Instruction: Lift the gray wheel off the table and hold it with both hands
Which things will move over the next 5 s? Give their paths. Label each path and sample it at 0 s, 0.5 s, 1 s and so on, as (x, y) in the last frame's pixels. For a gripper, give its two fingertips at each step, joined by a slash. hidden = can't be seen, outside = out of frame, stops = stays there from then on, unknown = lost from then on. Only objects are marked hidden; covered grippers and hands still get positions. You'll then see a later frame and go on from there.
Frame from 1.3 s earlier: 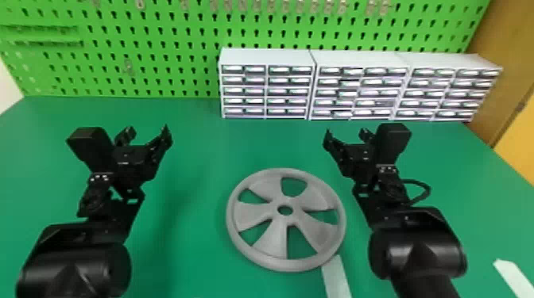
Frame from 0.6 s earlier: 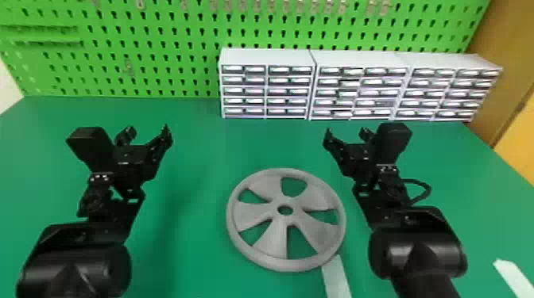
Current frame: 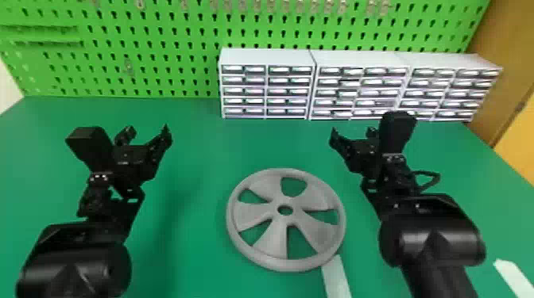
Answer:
robot's right gripper: (335, 126)/(366, 126) (345, 127)/(378, 128) (338, 141)/(371, 141) (335, 165)/(367, 162) (330, 181)/(361, 179) (326, 185)/(357, 183) (327, 191)/(358, 189) (324, 204)/(355, 202) (324, 213)/(354, 210) (323, 212)/(353, 210) (327, 213)/(347, 212)

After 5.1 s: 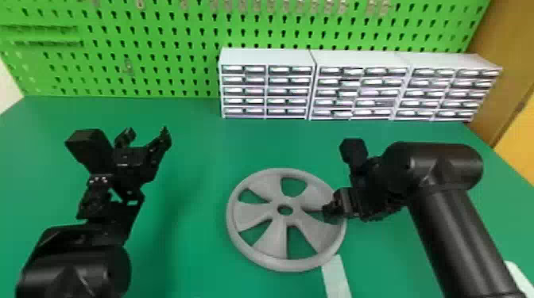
gray five-spoke wheel: (286, 219) (285, 222) (285, 225) (282, 212) (278, 187) (274, 162) (271, 143) (268, 134) (266, 127) (265, 124) (265, 121)
robot's right gripper: (327, 214)/(346, 213) (335, 216)/(339, 216) (335, 215)/(339, 215) (334, 209)/(338, 209) (332, 188)/(336, 188) (325, 157)/(329, 158) (323, 138)/(327, 138) (323, 125)/(328, 125) (318, 121)/(322, 121) (322, 119)/(327, 119) (324, 118)/(329, 118)

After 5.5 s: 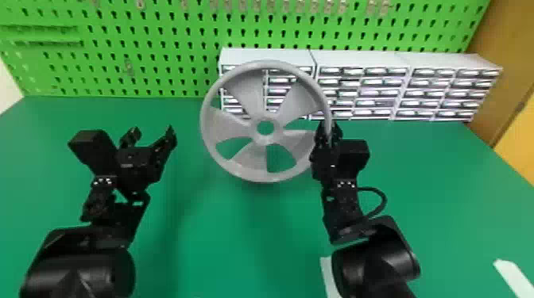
gray five-spoke wheel: (265, 121) (265, 119) (260, 115) (255, 113) (252, 112) (250, 111) stops
robot's left gripper: (144, 126)/(173, 125) (171, 135)/(199, 132) (185, 145)/(212, 141) (183, 149)/(210, 143) (189, 148)/(216, 141) (184, 148)/(210, 140) (184, 144)/(209, 137) (190, 139)/(199, 136) (194, 139)/(200, 138) (192, 138)/(198, 136) (190, 138)/(196, 136)
robot's right gripper: (324, 118)/(329, 118) (324, 115)/(329, 115) (320, 111)/(325, 111) (316, 108)/(321, 108) (312, 107)/(317, 107) stops

